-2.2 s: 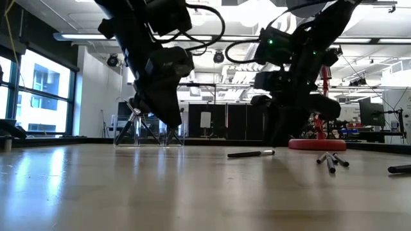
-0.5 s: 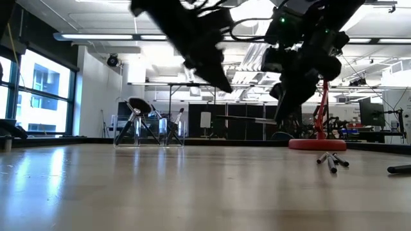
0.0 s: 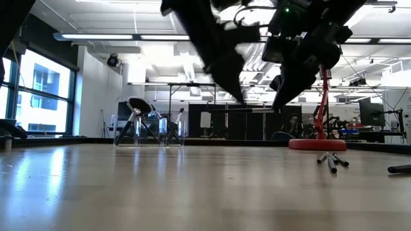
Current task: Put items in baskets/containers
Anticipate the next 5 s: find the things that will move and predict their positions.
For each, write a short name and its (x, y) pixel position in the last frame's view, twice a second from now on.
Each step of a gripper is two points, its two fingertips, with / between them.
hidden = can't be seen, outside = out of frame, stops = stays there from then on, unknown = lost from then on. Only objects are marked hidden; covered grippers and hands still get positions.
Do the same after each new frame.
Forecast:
black makeup brush with silver ferrule: (243, 110) (236, 104) (235, 103) (233, 100) (223, 89) (204, 87) (178, 84) (170, 86) (161, 92) (148, 103) (142, 116)
robot's left gripper: (241, 102)/(243, 105) (239, 106)/(241, 108) (240, 107)/(240, 108) (240, 108)/(240, 108) (248, 80)/(249, 80) (235, 67)/(236, 66) (189, 69)/(190, 68) (174, 76)/(175, 75) (171, 89)/(171, 88) (169, 94)/(171, 93) (169, 82)/(171, 80)
robot's right gripper: (274, 109)/(274, 109) (268, 104)/(268, 104) (267, 102)/(267, 103) (269, 92)/(267, 96) (298, 74)/(292, 79) (313, 93)/(308, 97) (275, 86)/(275, 92) (268, 83)/(271, 88) stops

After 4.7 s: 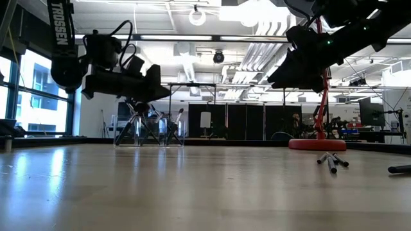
black makeup brush with silver ferrule: (144, 108) (141, 122) stops
long black makeup brush: (407, 169) (407, 169) (407, 169) (407, 169) (407, 169) (407, 169) (407, 169) (407, 169) (407, 169) (402, 167) (393, 164)
robot's left gripper: (169, 94)/(171, 93) (167, 69)/(169, 67) (189, 59)/(191, 57) (211, 43)/(213, 41) (210, 43)/(212, 41) (184, 84)/(184, 84) (173, 97)/(173, 97) (171, 100)/(173, 98) (173, 98)/(174, 97) (173, 98)/(174, 97) (178, 95)/(179, 93)
robot's right gripper: (267, 82)/(271, 88) (267, 82)/(271, 88) (270, 86)/(273, 91) (276, 96)/(280, 101) (292, 107)/(294, 111) (302, 108)/(302, 108) (309, 103)/(309, 103) (401, 99)/(402, 99) outside outside (401, 166)/(401, 166)

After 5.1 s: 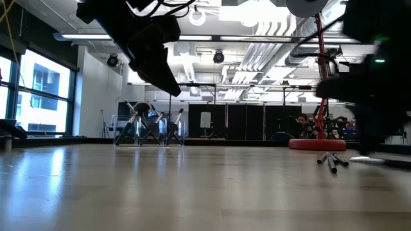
long black makeup brush: (392, 163) (389, 161) (388, 161) (389, 161) (389, 161) (376, 161) (366, 161) (366, 161) (366, 162) (371, 161) (374, 151)
short thin black makeup brush: (322, 158) (307, 158) (295, 158) stops
slim black makeup brush: (331, 164) (319, 164) (310, 164) (306, 163) (306, 163) (306, 163) (306, 163) (306, 163) (306, 163) (306, 163) (302, 163)
thin black makeup brush: (331, 157) (324, 157) (322, 157) (321, 157) (321, 157) (321, 157) (321, 157) (321, 157) (321, 157) (319, 157) (307, 157)
slim black makeup brush: (341, 160) (336, 159) (336, 159) (336, 159) (336, 159) (335, 159) (334, 159) (334, 159) (334, 159) (330, 159) (329, 159)
robot's left gripper: (179, 94)/(181, 92) (180, 93)/(181, 91) (180, 93)/(181, 91) (180, 93)/(182, 90) (183, 90)/(185, 88) (181, 87)/(182, 84) (171, 90)/(173, 87) (175, 90)/(178, 87) stops
robot's right gripper: (366, 154)/(366, 154) (343, 125)/(343, 125) (355, 136)/(364, 135) (370, 166)/(380, 164) (375, 166)/(377, 165) (341, 111)/(342, 111) (333, 104)/(333, 104) (357, 112)/(357, 112) (355, 138)/(368, 139) (364, 172)/(371, 172) (358, 143)/(358, 143)

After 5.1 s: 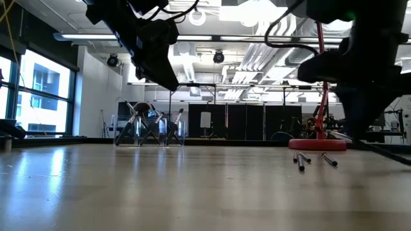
long black makeup brush: (374, 148) (395, 153) (408, 157) hidden (378, 158) (341, 158) (336, 158) (330, 157) (330, 157) (330, 157) (326, 157)
short thin black makeup brush: (295, 157) (295, 157) (295, 157) (295, 157) (293, 157) (283, 157) (274, 156) (264, 156) (264, 156) (265, 156) (260, 156)
thin black makeup brush: (304, 157) (304, 157) (304, 157) (304, 157) (304, 157) (303, 157) (303, 157) (303, 157) (303, 157) (303, 157) (295, 157)
slim black makeup brush: (329, 159) (329, 159) (329, 159) (329, 159) (328, 159) (322, 159) (325, 159) (327, 159) (327, 159) (327, 159) (317, 158)
robot's left gripper: (176, 89)/(179, 85) (176, 89)/(178, 85) (178, 88)/(180, 84) (178, 87)/(181, 83) (178, 87)/(181, 82) (178, 87)/(180, 82) (180, 86)/(182, 81) (193, 103)/(195, 99) (192, 107)/(194, 103) (185, 111)/(186, 106) (162, 121)/(164, 117)
robot's right gripper: (357, 137)/(357, 137) (380, 126)/(380, 126) outside outside (363, 163)/(365, 163) (336, 160)/(337, 161) (330, 153)/(331, 154) (325, 131)/(325, 131) (332, 115)/(333, 115) (314, 143)/(324, 145) (292, 158)/(299, 159)

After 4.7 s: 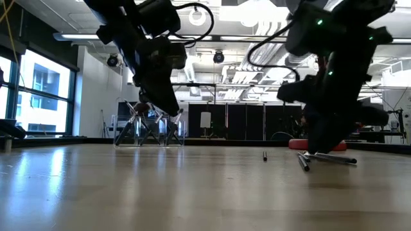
long black makeup brush: (330, 157) (324, 156) (320, 156) (320, 156) (320, 156) (320, 156) (319, 156) (310, 148) (300, 142) (309, 155) (309, 155)
short thin black makeup brush: (265, 156) (257, 156) (251, 155) (251, 155) (251, 155) (244, 151) (224, 149) (200, 153) (183, 153) (173, 153) (178, 153)
slim black makeup brush: (303, 163) (287, 163) (277, 162) (278, 163) (279, 163) (278, 162) (261, 162) (218, 164) (189, 165) (171, 165) (181, 165)
thin black makeup brush: (303, 157) (289, 157) (281, 157) (281, 157) (281, 157) (269, 157) (253, 157) stops
slim black makeup brush: (327, 158) (311, 158) (301, 158) (301, 158) (301, 158) (290, 159) (266, 159) (256, 158) stops
robot's left gripper: (177, 113)/(179, 109) (159, 122)/(161, 118) (191, 102)/(194, 97) (224, 93)/(226, 89) (262, 115)/(260, 115) (284, 124)/(282, 125) (281, 154)/(279, 157) (276, 158)/(276, 158) (268, 135)/(268, 135) (270, 132)/(270, 132) (274, 139)/(275, 138)
robot's right gripper: (312, 156)/(320, 157) (264, 146)/(269, 148) (271, 136)/(274, 138) (324, 118)/(325, 120) (324, 132)/(324, 133) (325, 135)/(325, 136) (324, 134)/(324, 136) (323, 134)/(323, 135) (307, 118)/(303, 117) (308, 114)/(304, 113) (309, 115)/(306, 115)

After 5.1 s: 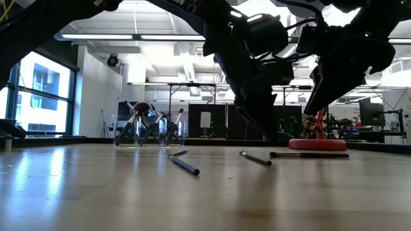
long black makeup brush: (309, 155) (309, 155) (311, 155) (312, 155) (312, 155) (315, 152) (317, 147) (315, 140) (312, 132) stops
slim black makeup brush: (184, 165) (198, 164) (213, 164) (229, 164) (246, 163) (258, 163) (263, 163) stops
robot's left gripper: (274, 139)/(276, 139) (279, 144)/(281, 144) (273, 163)/(274, 163) (275, 161)/(275, 161) (276, 159)/(276, 159) (279, 152)/(279, 152) (283, 148)/(283, 148) (287, 124)/(287, 124) (279, 128)/(279, 128) (275, 131)/(275, 131) (275, 132)/(276, 131)
robot's right gripper: (309, 115)/(306, 115) (310, 115)/(307, 116) (319, 119)/(315, 120) (327, 140)/(319, 137) (315, 156)/(308, 149) (313, 155)/(306, 149) (315, 157)/(310, 152) (315, 156)/(310, 152) (304, 153)/(301, 149) (299, 148)/(298, 147) (300, 150)/(299, 149)

